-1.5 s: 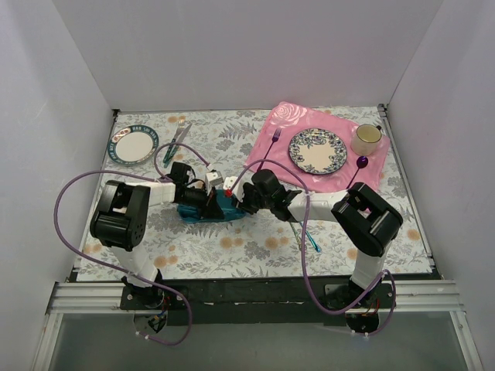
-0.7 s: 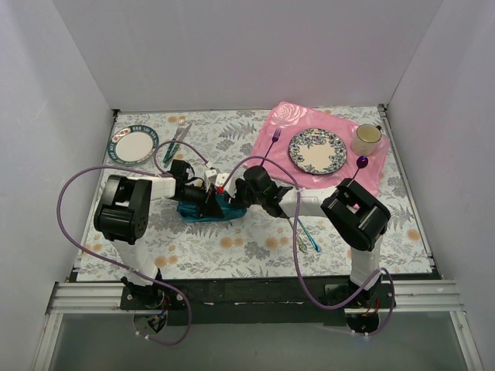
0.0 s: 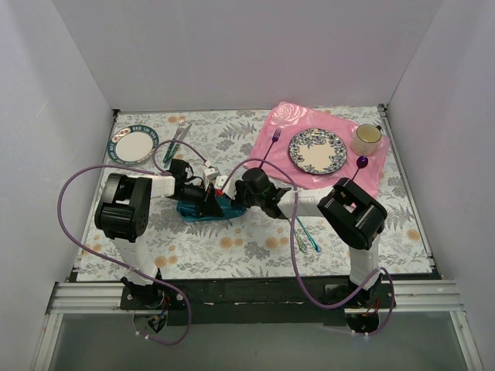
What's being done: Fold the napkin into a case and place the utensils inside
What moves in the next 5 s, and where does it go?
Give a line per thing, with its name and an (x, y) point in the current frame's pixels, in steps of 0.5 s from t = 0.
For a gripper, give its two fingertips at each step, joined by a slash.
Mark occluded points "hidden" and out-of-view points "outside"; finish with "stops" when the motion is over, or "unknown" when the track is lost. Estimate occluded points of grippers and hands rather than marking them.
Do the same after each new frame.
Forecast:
robot's left gripper: (223, 214)/(224, 215) (223, 214)/(223, 215) (222, 215)/(223, 215) (222, 211)/(222, 212) (222, 209)/(222, 208) (223, 205)/(223, 205) (223, 204)/(224, 204) (223, 204)/(224, 204) (224, 204)/(225, 203) (226, 204)/(226, 203) (228, 201)/(229, 200)

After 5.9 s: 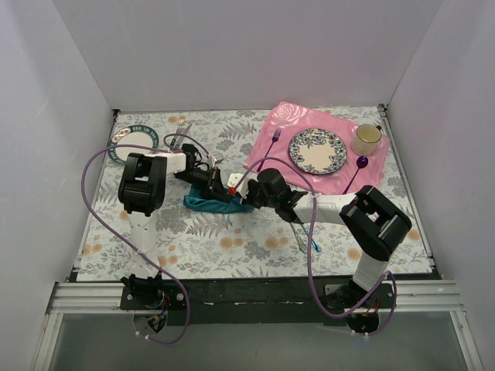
robot's right gripper: (241, 194)/(241, 194) (241, 192)/(244, 184) (237, 193)/(244, 177) (244, 192)/(246, 187) (247, 192)/(247, 192) (247, 190)/(247, 190) (245, 188)/(245, 188) (243, 193)/(243, 193) (246, 191)/(246, 191) (242, 193)/(248, 176) (240, 198)/(246, 181)

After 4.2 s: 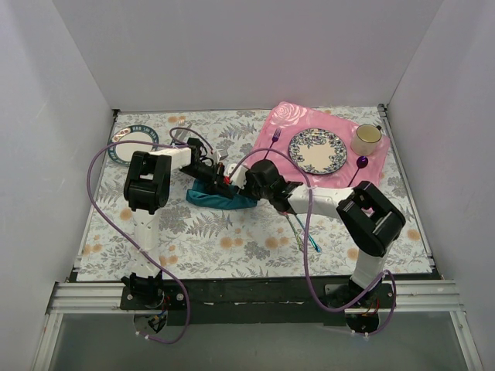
teal cloth napkin: (220, 196) (220, 196) (221, 196) (221, 196) (221, 196) (223, 209) (221, 223) (221, 223) (221, 222) (222, 220) (225, 217)
robot's left gripper: (232, 198)/(233, 198) (233, 199)/(233, 198) (233, 199)/(234, 198) (233, 198)/(235, 196) (200, 185)/(204, 183) (196, 202)/(199, 210) (211, 216)/(214, 228) (215, 225)/(216, 231) (219, 223)/(220, 224) (221, 215)/(221, 216) (222, 215)/(223, 216)
robot's right gripper: (244, 189)/(247, 180) (237, 192)/(244, 174) (243, 193)/(246, 185) (246, 192)/(246, 192) (246, 193)/(246, 193) (248, 205)/(248, 205) (243, 213)/(243, 213) stops

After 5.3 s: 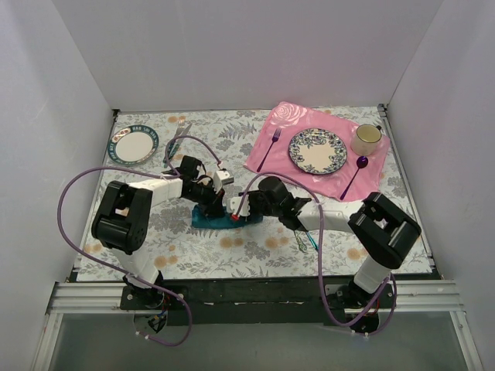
robot's right gripper: (243, 205)/(242, 196) (244, 210)/(247, 186) (248, 208)/(251, 194) (254, 200)/(254, 200) (258, 197)/(259, 196) (248, 194)/(250, 188) (256, 201)/(258, 195) (244, 198)/(247, 189) (262, 199)/(265, 196) (262, 211)/(266, 208) (261, 211)/(261, 211)

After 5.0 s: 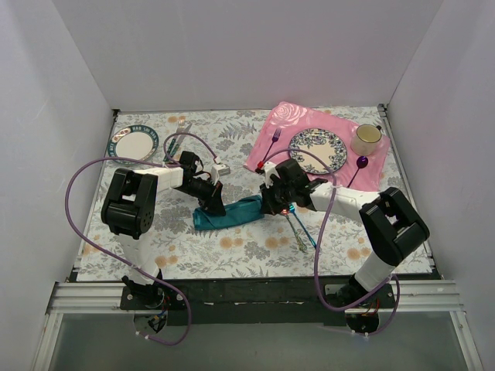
robot's left gripper: (225, 213)/(225, 214) (225, 213)/(225, 214) (225, 213)/(225, 214) (225, 213)/(225, 214) (225, 213)/(225, 214) (225, 213)/(225, 214) (220, 212)/(221, 213) (218, 200)/(221, 206) (234, 201)/(237, 207) (238, 204)/(241, 209) (240, 202)/(243, 207)
robot's right gripper: (261, 211)/(261, 211) (258, 204)/(258, 204) (263, 213)/(274, 199) (255, 204)/(262, 188) (250, 200)/(253, 191) (254, 204)/(254, 200) stops

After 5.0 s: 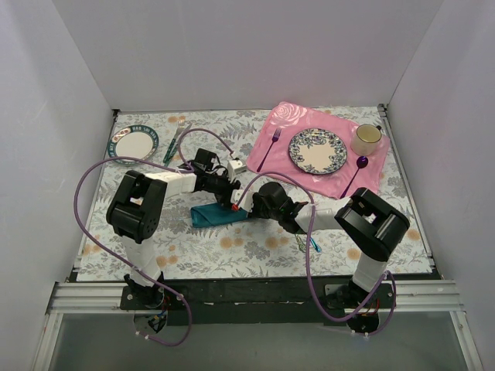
robot's left gripper: (240, 201)/(243, 207) (242, 206)/(243, 207) (241, 206)/(241, 207) (238, 205)/(239, 206) (236, 205)/(237, 205) (234, 203)/(235, 203) (232, 201)/(233, 201) (232, 201)/(232, 201) (232, 201)/(232, 201) (232, 201)/(232, 202) (222, 197)/(228, 198)
robot's right gripper: (252, 203)/(252, 203) (252, 203)/(252, 203) (253, 205)/(253, 205) (252, 205)/(252, 205) (251, 203)/(251, 203) (249, 203)/(249, 203) (252, 209)/(255, 200) (250, 205)/(254, 193) (246, 205)/(250, 192) (247, 201)/(247, 200) (248, 203)/(248, 203)

